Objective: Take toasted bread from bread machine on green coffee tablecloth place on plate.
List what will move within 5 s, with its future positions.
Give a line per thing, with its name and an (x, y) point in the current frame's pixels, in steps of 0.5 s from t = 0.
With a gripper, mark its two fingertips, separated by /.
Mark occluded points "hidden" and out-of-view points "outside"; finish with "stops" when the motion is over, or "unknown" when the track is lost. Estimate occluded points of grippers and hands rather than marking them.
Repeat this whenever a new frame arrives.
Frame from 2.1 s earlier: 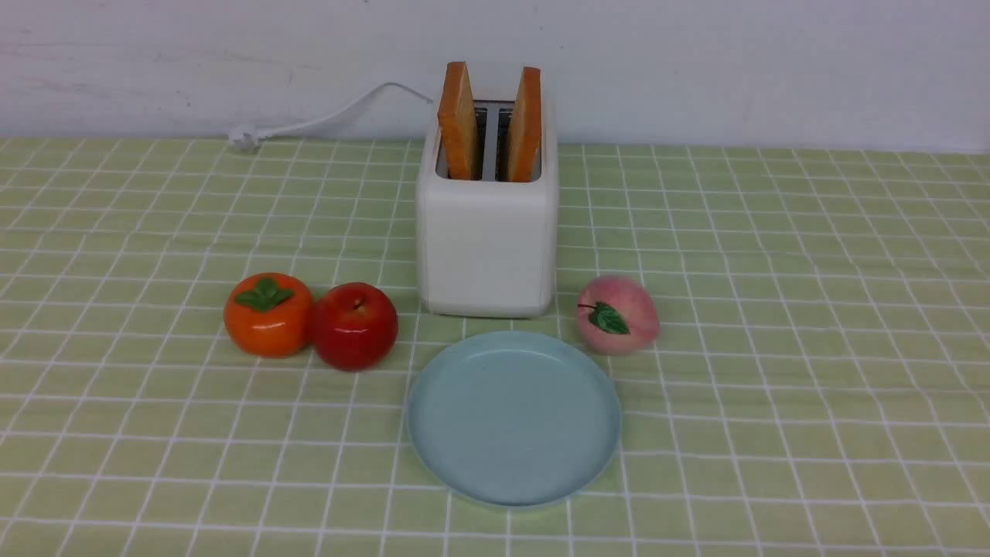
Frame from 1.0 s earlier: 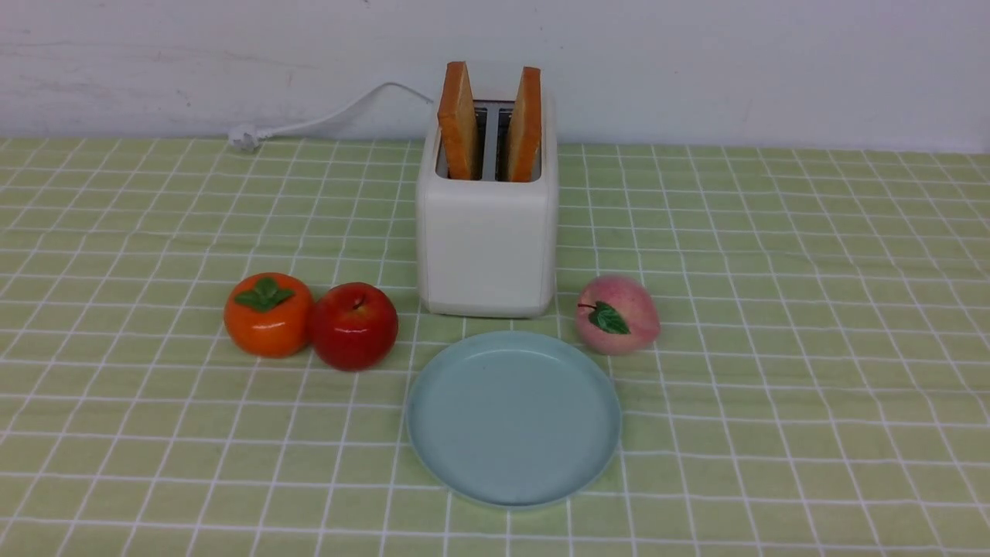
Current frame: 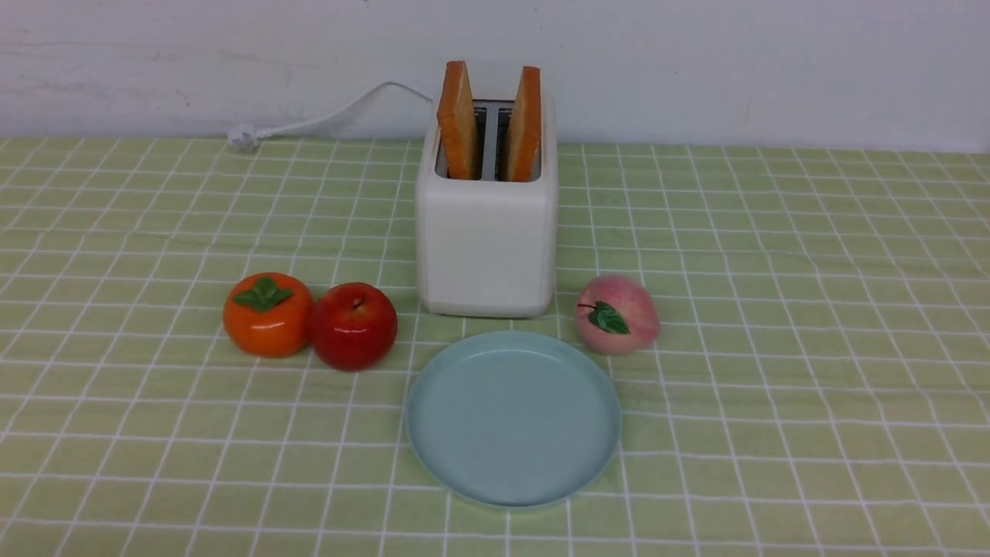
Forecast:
slice of toast: (459, 130) (459, 130) (459, 130) (459, 130) (459, 130) (459, 130) (460, 129) (462, 113) (472, 57) (513, 151) (554, 373)
robot's left gripper: outside outside (24, 211)/(24, 211) (333, 149)/(333, 149) (409, 122)/(465, 119) (435, 111)/(489, 107) (442, 120)/(487, 114) (457, 117)/(469, 115) outside (485, 115)/(502, 115) (540, 321)/(553, 319)
robot's right gripper: outside outside outside outside outside outside outside outside outside outside (970, 535)/(971, 534)

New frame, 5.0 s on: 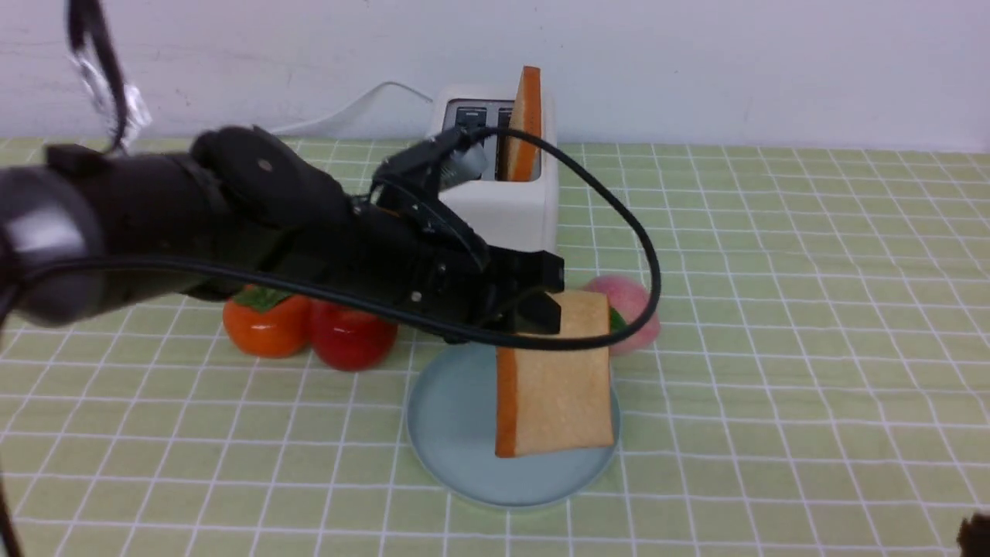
slice of toast: (554, 373) (543, 388) (529, 396) (510, 407) (514, 412) stops
slice of toast: (524, 132) (524, 132) (524, 132) (524, 132) (524, 132) (524, 132) (524, 131) (520, 115) (511, 84) (493, 213) (475, 341)
robot's left gripper: (540, 321)/(553, 319) (531, 349)/(544, 346) (485, 325)/(548, 323) (438, 226)/(461, 229) (245, 361)/(245, 361) (127, 435)/(127, 435) (100, 394)/(100, 394) (101, 395)/(101, 395) (103, 399)/(103, 399) (131, 448)/(132, 448) (155, 521)/(155, 522)
robot's right gripper: (970, 535)/(971, 534) outside outside outside (810, 322)/(812, 322) (559, 140)/(574, 138) (507, 108)/(562, 108) (519, 127)/(534, 128) outside (573, 270)/(587, 270) (494, 324)/(505, 327)

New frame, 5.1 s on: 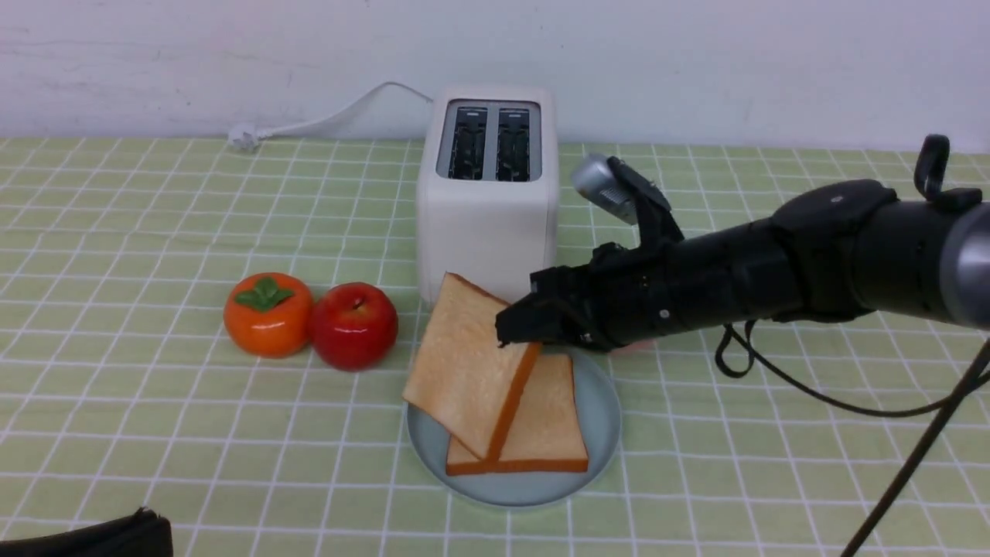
slice of toast: (472, 367) (524, 402) stops
robot's left gripper: (157, 537)/(158, 537) (157, 536)/(158, 537) (161, 527)/(161, 527) (168, 527)/(168, 527) (168, 527)/(168, 527) (168, 528)/(168, 528) (171, 538)/(171, 538) (171, 538)/(171, 538) (74, 489)/(74, 489) outside outside
robot's right gripper: (498, 326)/(511, 330) (558, 298)/(601, 292) (943, 324)/(954, 321) outside outside outside outside stops

